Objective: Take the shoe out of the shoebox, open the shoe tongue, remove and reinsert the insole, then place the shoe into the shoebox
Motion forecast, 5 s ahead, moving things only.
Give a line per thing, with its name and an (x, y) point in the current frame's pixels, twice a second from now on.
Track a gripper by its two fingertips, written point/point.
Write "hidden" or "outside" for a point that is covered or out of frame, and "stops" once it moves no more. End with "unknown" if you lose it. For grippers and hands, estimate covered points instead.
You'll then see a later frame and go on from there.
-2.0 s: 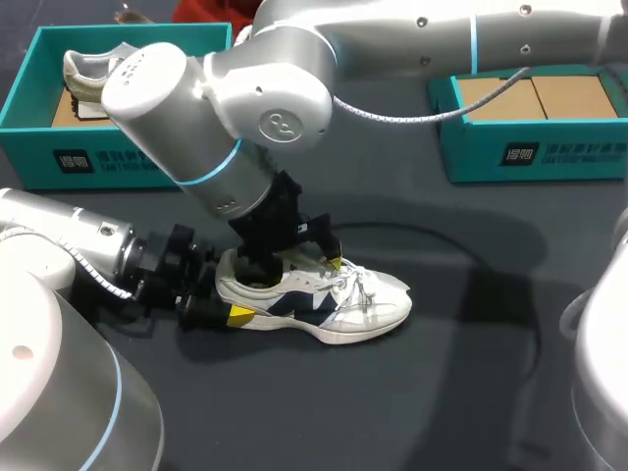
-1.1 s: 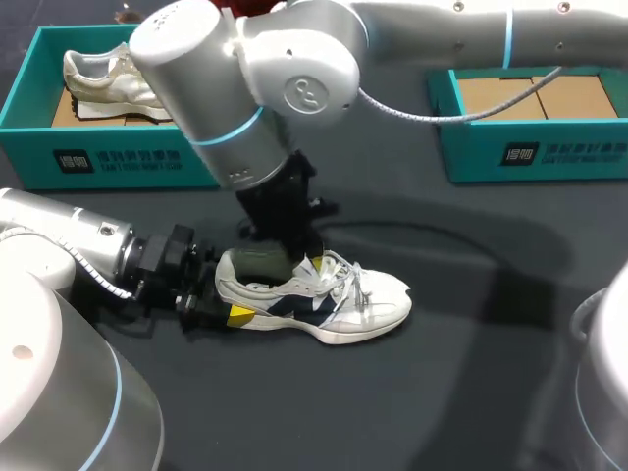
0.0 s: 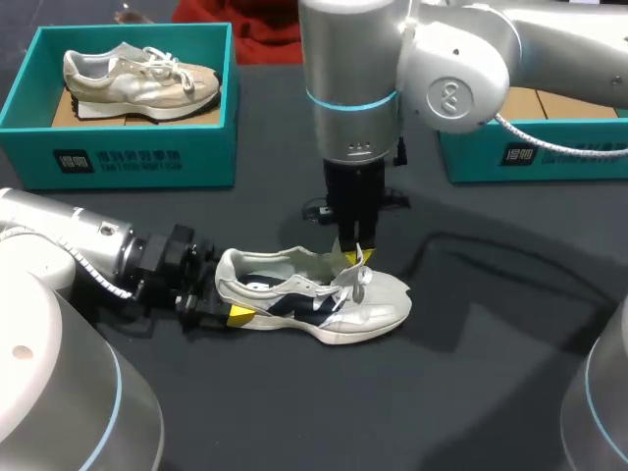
robot's right gripper: (355, 264)/(358, 264) (372, 277)/(374, 277) (373, 286)/(380, 285) (356, 290)/(402, 288) (359, 275)/(406, 269) (346, 252)/(391, 238) (303, 228)/(338, 203) (273, 229)/(282, 212) (274, 229)/(274, 228) (253, 243)/(253, 242) (249, 256)/(249, 255)

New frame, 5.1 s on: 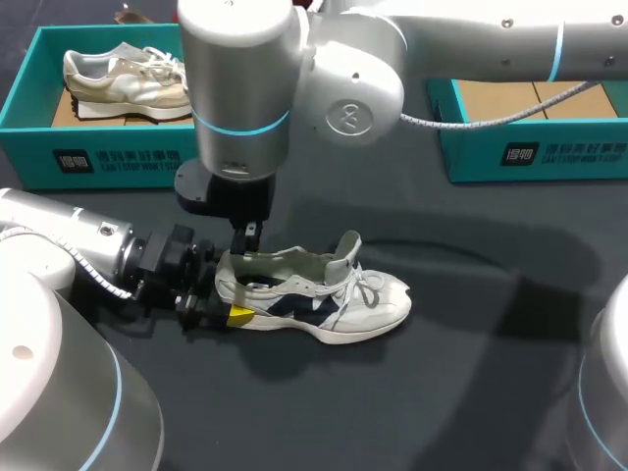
robot's right gripper: (249, 256)/(249, 255) (254, 267)/(254, 267) (259, 282)/(259, 281) (262, 288)/(262, 288) (274, 293)/(274, 293) (293, 292)/(293, 292) (297, 302)/(301, 286) (298, 310)/(303, 290) (295, 307)/(297, 299) stops

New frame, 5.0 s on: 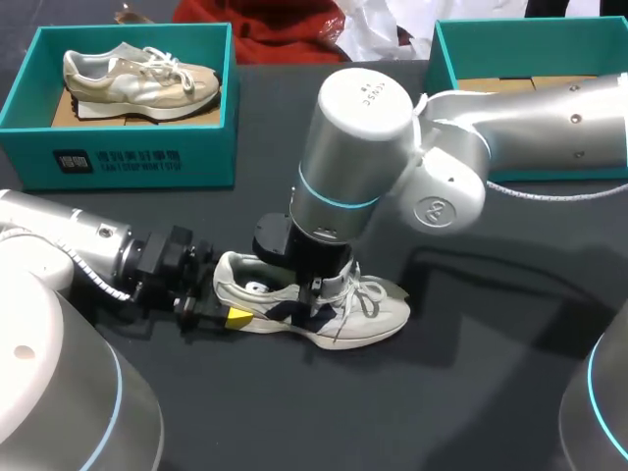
black insole: (310, 306) (310, 303) (311, 300) (311, 291) (302, 286) (293, 282) stops
robot's right gripper: (296, 305)/(296, 303) (300, 300)/(300, 298) (306, 296)/(306, 295) (307, 281)/(307, 280) (297, 269)/(297, 268) (281, 271)/(278, 262) (277, 266)/(275, 252) (273, 247)/(271, 238) (265, 247)/(264, 239) (259, 252)/(258, 243) (262, 263)/(261, 255)

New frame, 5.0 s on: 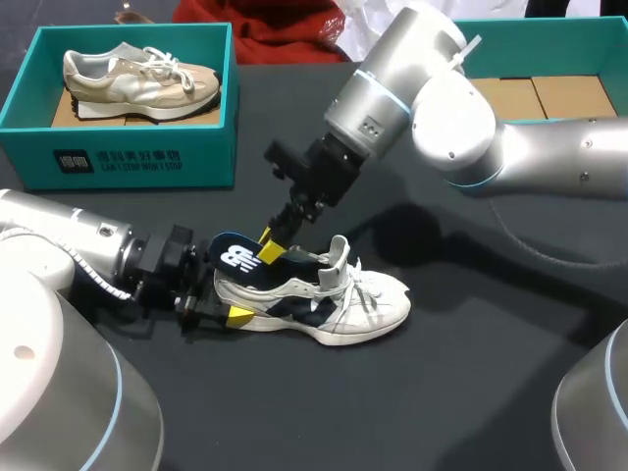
black insole: (292, 281) (286, 277) (279, 273) (272, 269) (255, 253) (246, 229) (252, 192) (254, 146) (269, 141) (313, 149) (376, 169)
robot's right gripper: (262, 263)/(261, 255) (261, 271)/(259, 266) (262, 274)/(261, 272) (238, 261)/(238, 259) (228, 248)/(228, 247) (205, 212)/(205, 210) (224, 188)/(223, 186) (228, 113)/(226, 111) (246, 122)/(244, 119) (306, 121)/(304, 118) (365, 137)/(364, 136)

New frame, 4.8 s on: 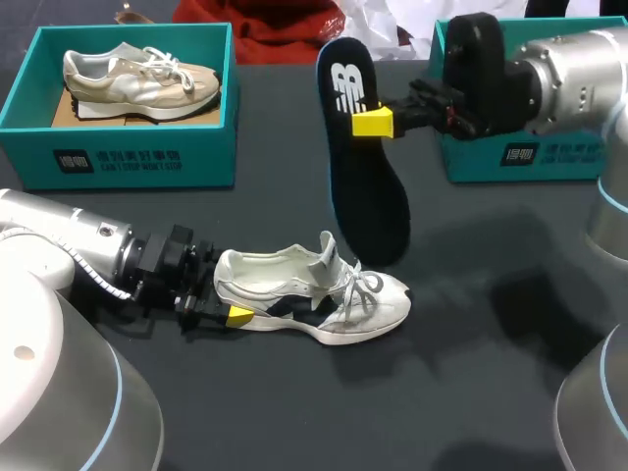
black insole: (364, 158) (387, 188) (400, 212) (415, 225) (419, 232) (413, 237) stops
robot's left gripper: (260, 277)/(252, 315) (260, 277)/(252, 315) (260, 277)/(252, 315) (260, 277)/(252, 315) (260, 277)/(252, 315) (260, 277)/(252, 315) (248, 276)/(238, 318) (216, 273)/(203, 315) (208, 260)/(193, 304) (210, 255)/(193, 300) (223, 253)/(206, 298)
robot's right gripper: (353, 127)/(351, 126) (373, 149)/(372, 147) (392, 184)/(391, 181) (408, 194)/(408, 192) (409, 200)/(409, 197) (401, 204)/(401, 202) stops

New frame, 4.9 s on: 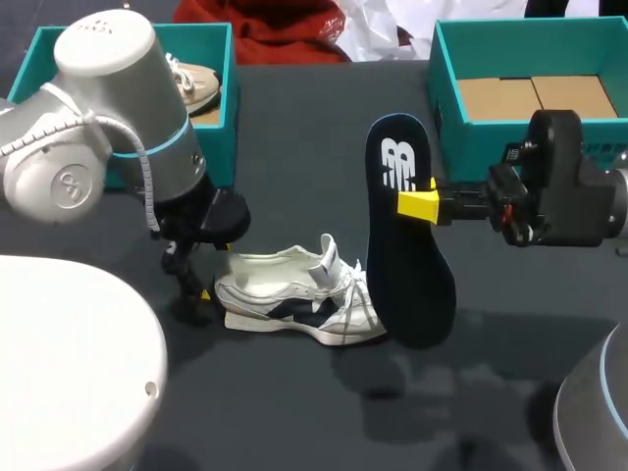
white sneaker with navy logo: (310, 296) (310, 296) (310, 296) (310, 296) (310, 296) (310, 296) (311, 295) (307, 283) (292, 276) (285, 292) (281, 310)
robot's left gripper: (221, 253)/(205, 297) (229, 254)/(215, 300) (250, 235)/(234, 281) (273, 232)/(259, 277) (289, 243)/(277, 285) (292, 260)/(287, 278) (293, 270)/(292, 272) (293, 253)/(292, 254) (289, 242)/(287, 243) (288, 253)/(286, 254) (294, 273)/(292, 274)

